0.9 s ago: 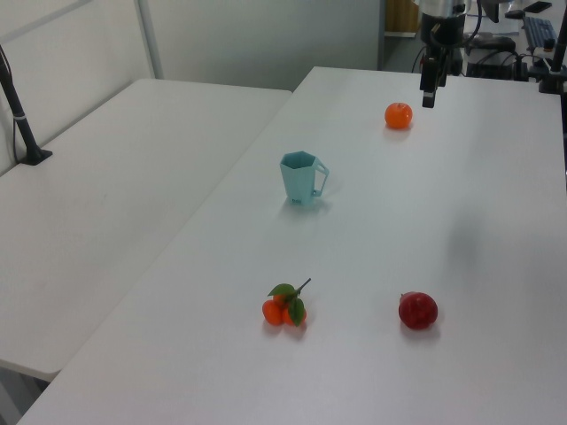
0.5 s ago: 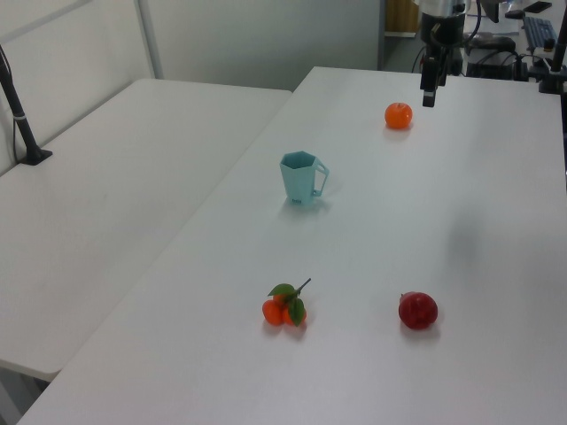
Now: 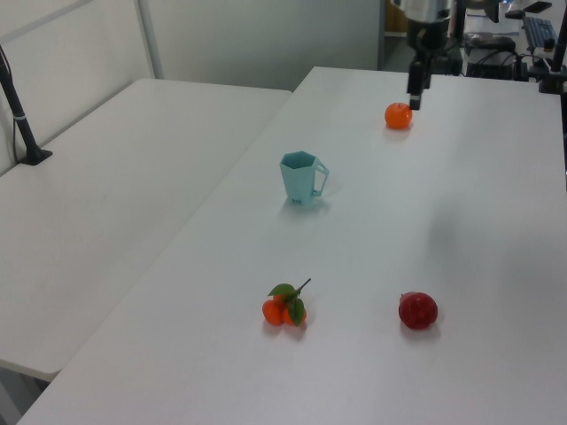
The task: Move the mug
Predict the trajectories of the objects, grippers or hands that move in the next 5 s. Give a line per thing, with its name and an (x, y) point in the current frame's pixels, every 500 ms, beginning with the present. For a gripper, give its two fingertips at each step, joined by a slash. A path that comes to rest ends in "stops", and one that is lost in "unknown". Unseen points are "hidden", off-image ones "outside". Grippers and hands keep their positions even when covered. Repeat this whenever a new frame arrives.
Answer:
light blue hexagonal mug: (302, 178) (302, 178) (302, 178) (302, 178) (303, 177) (300, 173) (323, 146) (379, 154) (403, 174) (414, 184) (415, 184)
gripper: (423, 89)/(414, 108) (377, 115)/(366, 134) (347, 149)/(336, 169) (335, 170)/(323, 190) (328, 178)/(322, 187) (324, 177)/(321, 182) (343, 148)/(340, 153) (409, 153)/(406, 158) (430, 174)/(427, 179) (435, 179)/(431, 188) (441, 146)/(430, 168)

